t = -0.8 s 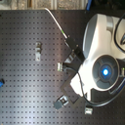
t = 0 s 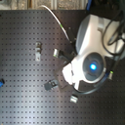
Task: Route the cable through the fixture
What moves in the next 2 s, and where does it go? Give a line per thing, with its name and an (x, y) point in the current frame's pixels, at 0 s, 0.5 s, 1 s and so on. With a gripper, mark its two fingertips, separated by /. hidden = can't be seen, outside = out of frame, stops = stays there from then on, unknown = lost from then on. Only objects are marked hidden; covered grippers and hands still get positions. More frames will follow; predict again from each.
white cable with tape marks: (80, 53) (76, 53) (74, 50) (73, 49) (72, 49)
robot's right gripper: (79, 64)/(80, 63) (71, 63)/(72, 62) (71, 58)/(72, 58) (70, 57)/(71, 56) (69, 56)/(69, 55)

